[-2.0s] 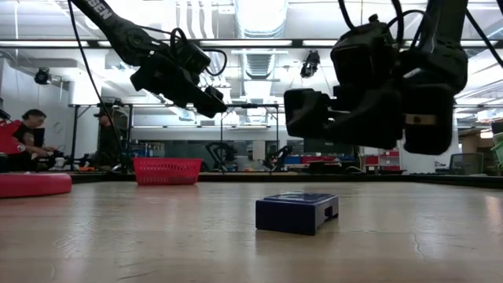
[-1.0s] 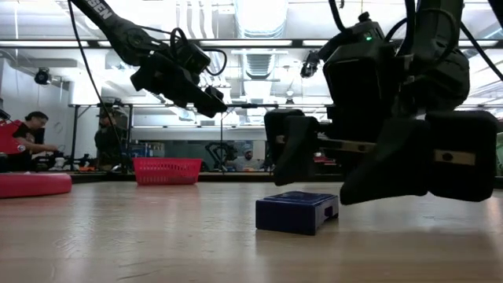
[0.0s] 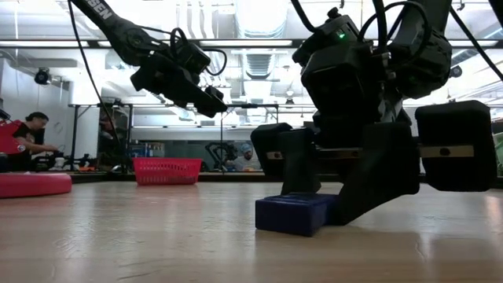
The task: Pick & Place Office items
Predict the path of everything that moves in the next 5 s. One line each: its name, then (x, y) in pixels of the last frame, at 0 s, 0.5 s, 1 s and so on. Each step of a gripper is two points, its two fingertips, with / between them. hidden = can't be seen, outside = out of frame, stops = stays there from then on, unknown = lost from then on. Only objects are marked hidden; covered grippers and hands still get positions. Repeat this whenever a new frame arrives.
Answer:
dark blue plastic box: (297, 213) (273, 208) (229, 156) (230, 134) (231, 136) (234, 143) (237, 148) stops
robot's left gripper: (226, 109)/(210, 101) (226, 109)/(210, 101) (226, 109)/(210, 101) (226, 109)/(210, 101) (226, 109)/(210, 101) (226, 109)/(210, 101) (226, 109)/(210, 101) (227, 108)/(212, 100) (229, 120)/(219, 110) (221, 137)/(219, 138) (226, 135)/(222, 134)
robot's right gripper: (333, 219)/(286, 213) (307, 210)/(274, 204) (244, 160)/(236, 160) (236, 135)/(238, 138) (236, 134)/(237, 138) (239, 140)/(241, 144) (246, 148)/(248, 152) stops

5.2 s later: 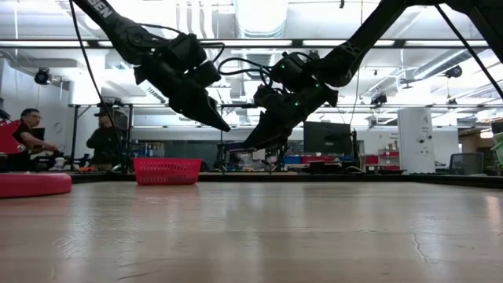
robot's left gripper: (229, 131)/(226, 130) (233, 142)/(229, 140) (235, 150)/(232, 150) (238, 148)/(235, 147) (238, 148)/(236, 147) (237, 148)/(236, 148) (237, 150)/(236, 150) (237, 150)/(236, 150) (238, 149)/(238, 149) (239, 148)/(238, 149) (234, 152)/(233, 152)

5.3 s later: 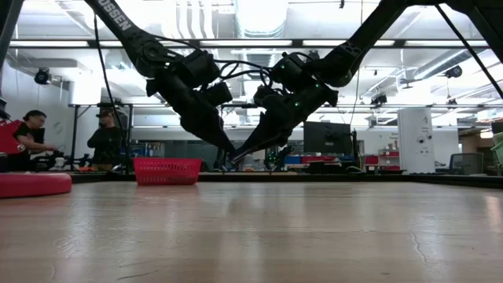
robot's left gripper: (234, 152)/(233, 152) (234, 150)/(232, 150) (227, 129)/(223, 131) (227, 129)/(221, 131) (226, 128)/(220, 130) (225, 130)/(219, 131) (227, 126)/(221, 126) (231, 125)/(220, 123) (232, 125)/(219, 123) (232, 124)/(220, 122) (242, 127)/(231, 127)

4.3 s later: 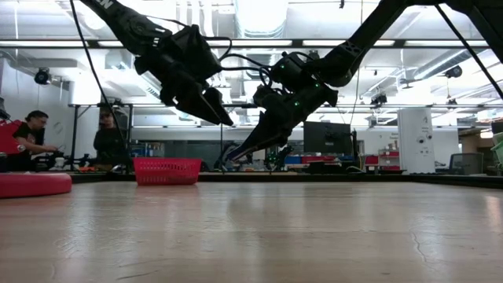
robot's left gripper: (232, 125)/(219, 123) (235, 123)/(223, 121) (241, 139)/(230, 139) (245, 153)/(235, 155) (248, 152)/(238, 155) (246, 154)/(239, 154) (243, 156)/(240, 157) stops
robot's right gripper: (244, 146)/(246, 150) (244, 146)/(246, 150) (244, 146)/(246, 150) (244, 146)/(246, 151) (245, 147)/(246, 151) (244, 146)/(246, 151) (242, 144)/(244, 149) (241, 142)/(242, 147) (241, 143)/(242, 147) (238, 139)/(239, 145) (237, 138)/(240, 146)

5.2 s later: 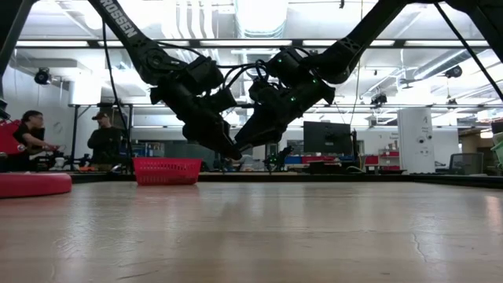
dark blue plastic box: (239, 148) (224, 145) (203, 118) (186, 140) (180, 157) (178, 162) (178, 166) (178, 168) stops
robot's left gripper: (240, 158)/(238, 159) (223, 155)/(221, 157) (202, 117)/(202, 121) (181, 151)/(186, 151) (174, 164)/(178, 164) (171, 165)/(176, 166) (176, 165)/(181, 163) (174, 166)/(181, 163) (173, 166)/(181, 162) (200, 136)/(209, 128) (237, 103)/(233, 87)
robot's right gripper: (237, 137)/(240, 147) (245, 135)/(248, 145) (256, 139)/(258, 149) stops

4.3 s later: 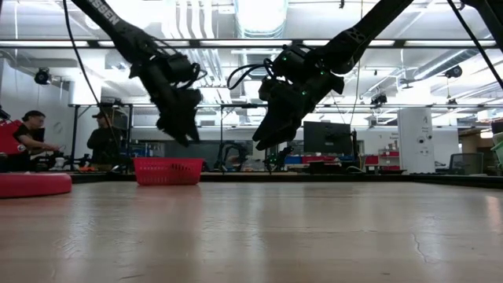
robot's left gripper: (187, 148)/(197, 144) (230, 109)/(228, 92) (235, 107)/(230, 92) (235, 106)/(230, 91) (235, 106)/(230, 92) (219, 102)/(212, 88) (196, 88)/(187, 73) (171, 95)/(157, 76) (158, 79)/(130, 54) (155, 67)/(121, 41) (156, 67)/(123, 42)
robot's right gripper: (255, 137)/(257, 148) (255, 137)/(257, 148) (266, 138)/(258, 147) (293, 131)/(262, 133) (276, 114)/(251, 126) (308, 70)/(279, 90) (349, 29)/(313, 45) (392, 15)/(345, 35) (438, 17)/(380, 34) (471, 43)/(406, 50) (350, 61)/(346, 72)

